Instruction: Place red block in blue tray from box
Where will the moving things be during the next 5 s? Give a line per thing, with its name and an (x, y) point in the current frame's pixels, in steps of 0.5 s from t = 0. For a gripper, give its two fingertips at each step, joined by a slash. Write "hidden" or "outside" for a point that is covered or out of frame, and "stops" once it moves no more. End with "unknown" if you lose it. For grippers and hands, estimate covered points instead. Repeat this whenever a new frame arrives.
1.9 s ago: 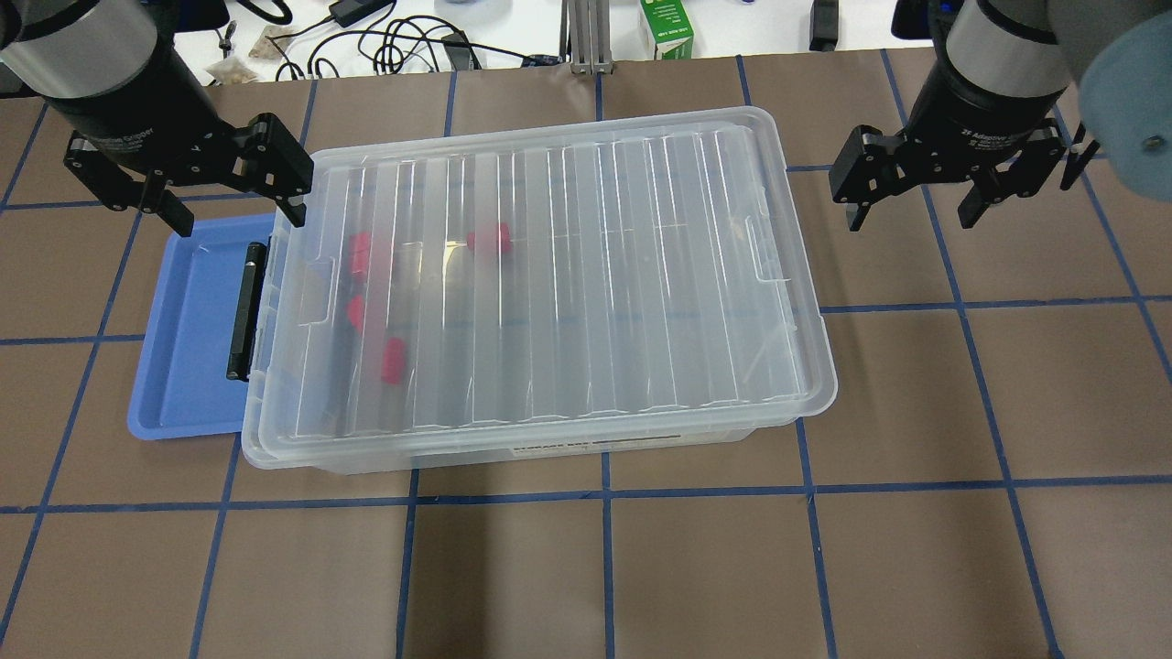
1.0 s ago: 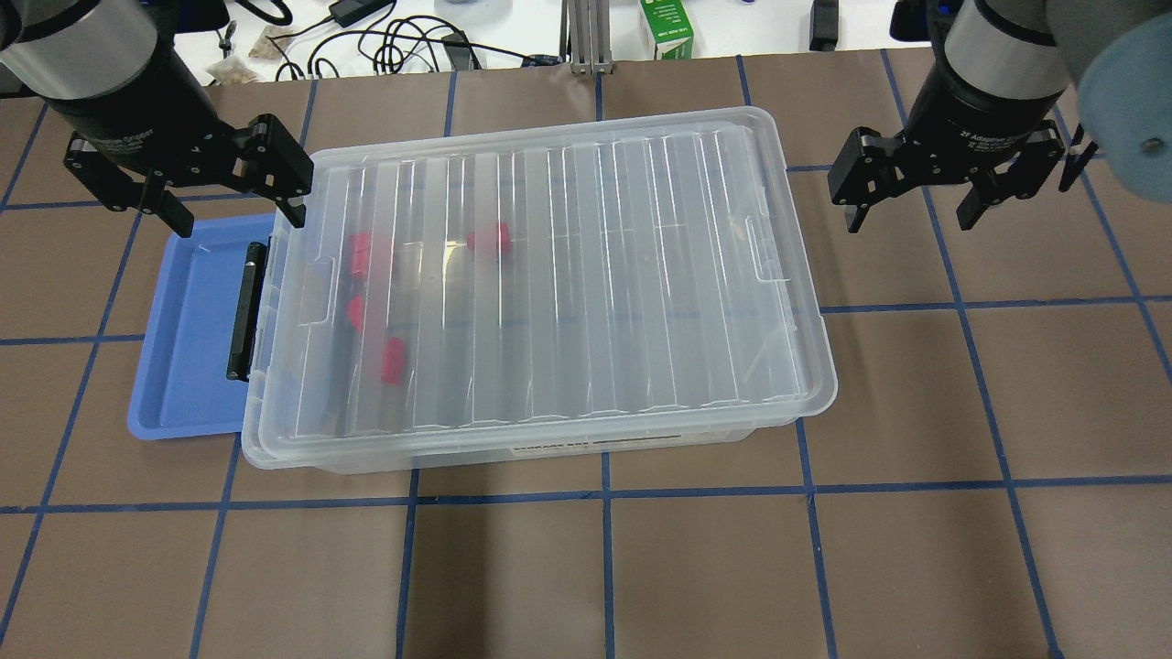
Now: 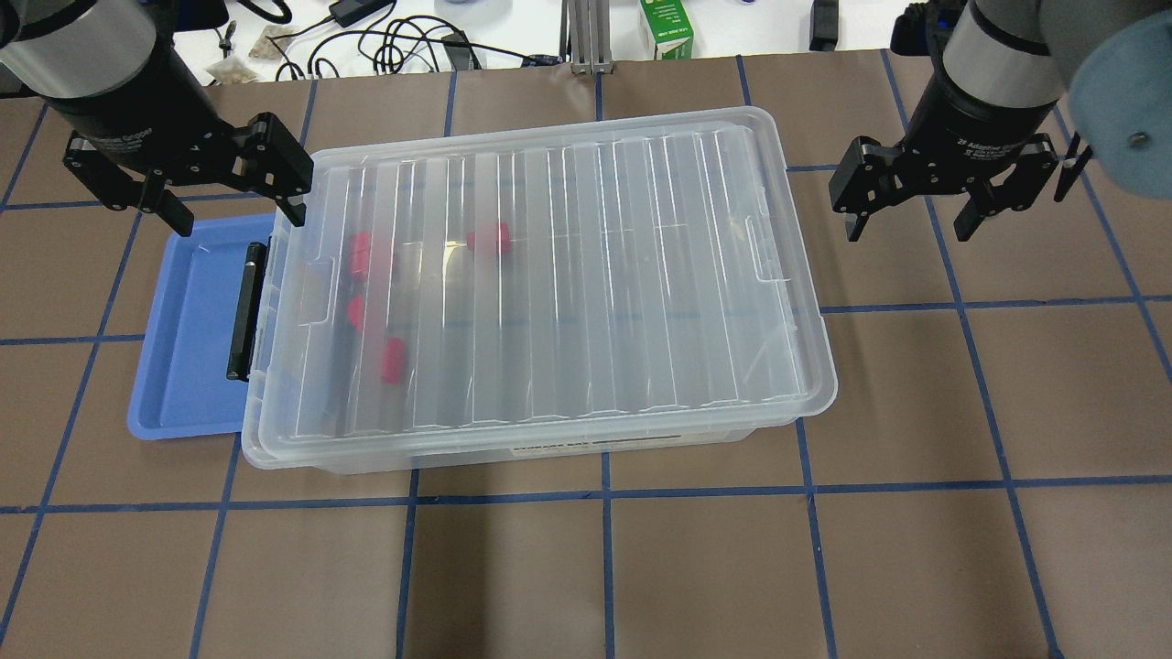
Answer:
clear plastic box lid: (538, 278) (538, 278) (538, 278) (538, 278) (546, 277) (565, 275) (618, 269) (669, 266) (703, 263) (727, 262) (730, 262)
robot's left gripper: (195, 228)/(298, 218) (193, 229)/(297, 219) (193, 229)/(297, 219) (193, 229)/(297, 219) (193, 229)/(297, 219) (193, 229)/(297, 219) (193, 229)/(297, 219) (193, 229)/(297, 218) (195, 229)/(298, 219) (198, 232)/(301, 222) (245, 261)/(338, 253)
robot's right gripper: (849, 239)/(946, 239) (832, 256)/(924, 257) (801, 265)/(885, 265) (774, 247)/(852, 249) (786, 252)/(863, 250) (807, 248)/(885, 242) (875, 236)/(955, 229) (913, 233)/(992, 225) (948, 231)/(1028, 220) (972, 230)/(1052, 219) (976, 224)/(1057, 212)

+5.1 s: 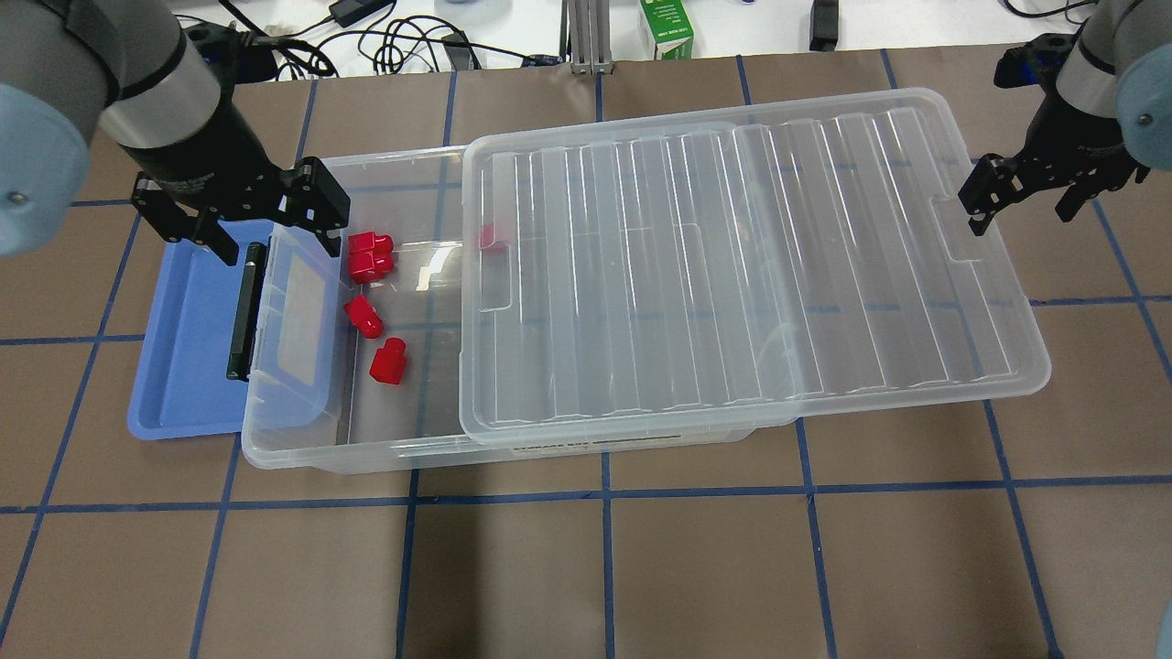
red block: (388, 361) (388, 361) (388, 361) (388, 361) (388, 361) (388, 361) (388, 361) (389, 361) (394, 362) (387, 341) (325, 312)
robot's left gripper: (258, 269)/(348, 261) (304, 318)/(384, 312) (338, 330)/(413, 325) (349, 336)/(420, 333) (359, 348)/(427, 345) (359, 359)/(427, 358) (363, 364)/(428, 363) (368, 370)/(432, 369) (388, 374)/(418, 373) (386, 357)/(410, 356) (342, 299)/(369, 298)
robot's right gripper: (978, 219)/(1060, 206) (999, 187)/(1091, 172) (956, 184)/(1050, 167) (958, 190)/(1052, 174) (981, 195)/(1076, 182) (986, 196)/(1081, 184) (984, 199)/(1079, 187) (978, 217)/(1072, 206) (978, 220)/(1071, 208) (978, 219)/(1071, 208) (985, 213)/(1079, 202)

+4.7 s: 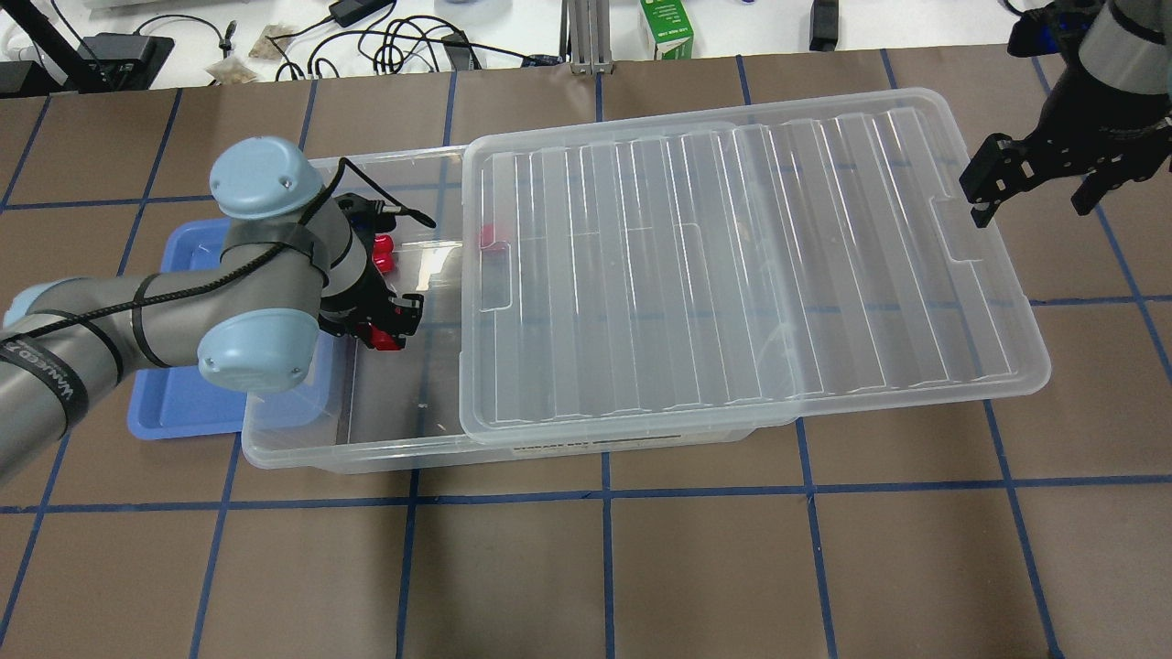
clear plastic box lid: (731, 262) (731, 262) (731, 262) (727, 262) (720, 262) (712, 262) (690, 263) (648, 265) (598, 269) (553, 274) (537, 276)
red block: (383, 331) (295, 302) (208, 274) (178, 275) (199, 303) (220, 332) (231, 346) stops
robot's left gripper: (377, 343)/(403, 342) (308, 276)/(338, 274) (176, 265)/(205, 262) (172, 291)/(196, 291) (206, 322)/(228, 322) (203, 330)/(238, 329) (154, 295)/(219, 292) (157, 258)/(239, 248) (230, 259)/(328, 250) (256, 245)/(352, 238) (260, 237)/(356, 229)
robot's right gripper: (978, 218)/(1071, 207) (998, 212)/(1092, 204) (1032, 207)/(1120, 195) (1019, 229)/(1100, 217) (1007, 244)/(1087, 234) (992, 250)/(1070, 239) (968, 249)/(1046, 238) (920, 246)/(998, 237) (864, 245)/(943, 242) (819, 250)/(899, 249) (806, 247)/(885, 248)

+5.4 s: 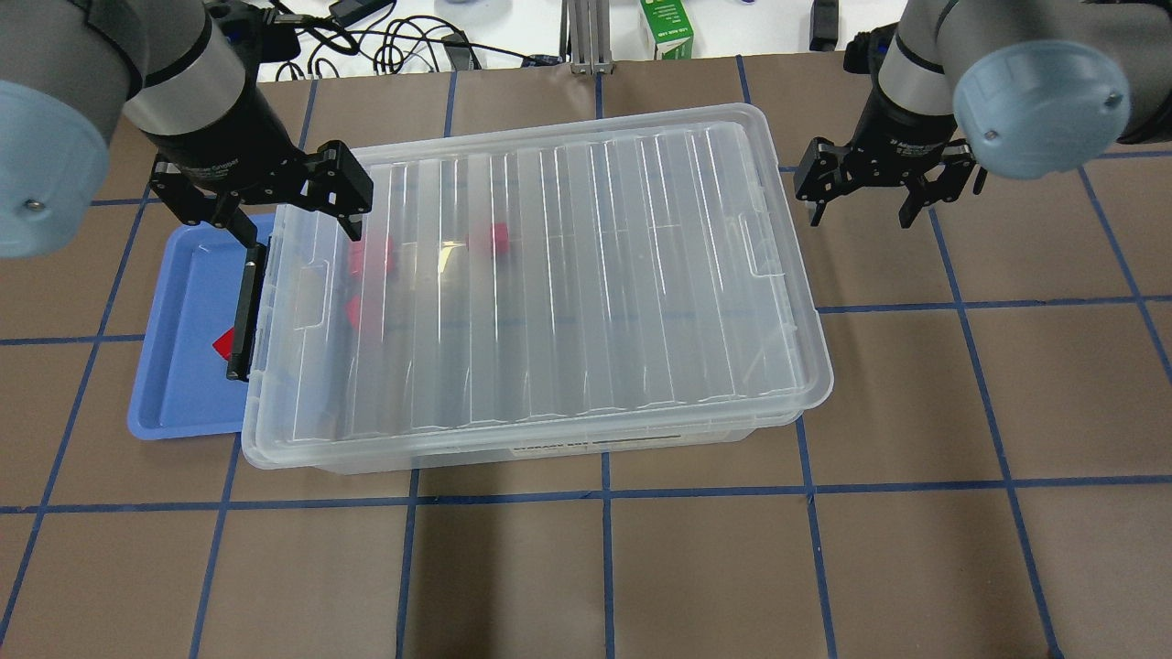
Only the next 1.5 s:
robot's right gripper: (814, 219)/(897, 221) (825, 185)/(916, 191) (833, 199)/(930, 209) (822, 210)/(920, 218)

